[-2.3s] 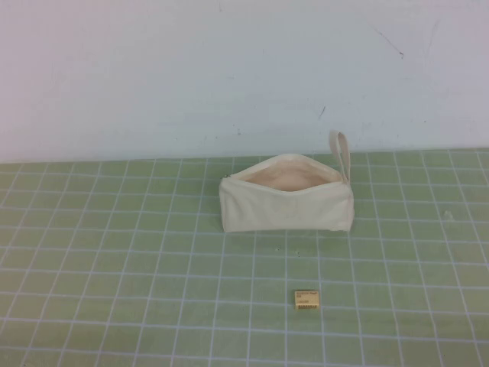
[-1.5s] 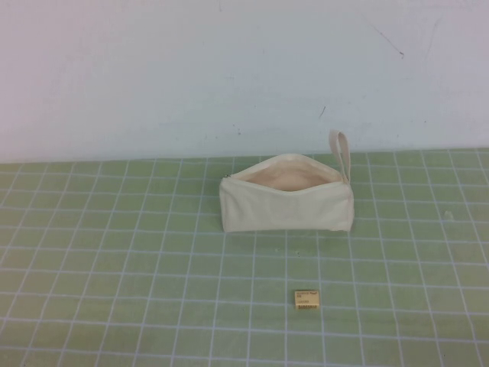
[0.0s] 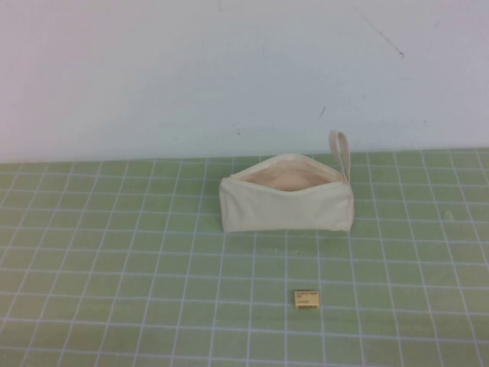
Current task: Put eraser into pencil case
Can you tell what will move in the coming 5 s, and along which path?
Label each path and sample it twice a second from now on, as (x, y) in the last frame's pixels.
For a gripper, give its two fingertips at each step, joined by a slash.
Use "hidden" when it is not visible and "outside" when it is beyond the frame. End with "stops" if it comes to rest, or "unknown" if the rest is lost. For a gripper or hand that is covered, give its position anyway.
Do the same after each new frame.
small yellow eraser: (307, 299) (307, 299) (307, 299) (307, 299) (307, 299) (307, 299) (307, 299) (307, 299) (306, 291) (299, 225) (290, 137)
robot's right gripper: outside outside outside outside outside (443, 292)/(443, 292) (339, 326)/(344, 303) (306, 313)/(311, 277) (305, 310)/(306, 296) (289, 225)/(290, 211) (298, 150)/(317, 129)

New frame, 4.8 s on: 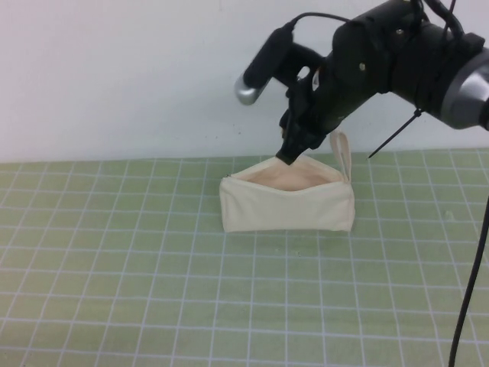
robot's right gripper: (289, 140)/(298, 127) (311, 136)/(325, 122) outside outside outside outside outside outside outside outside outside

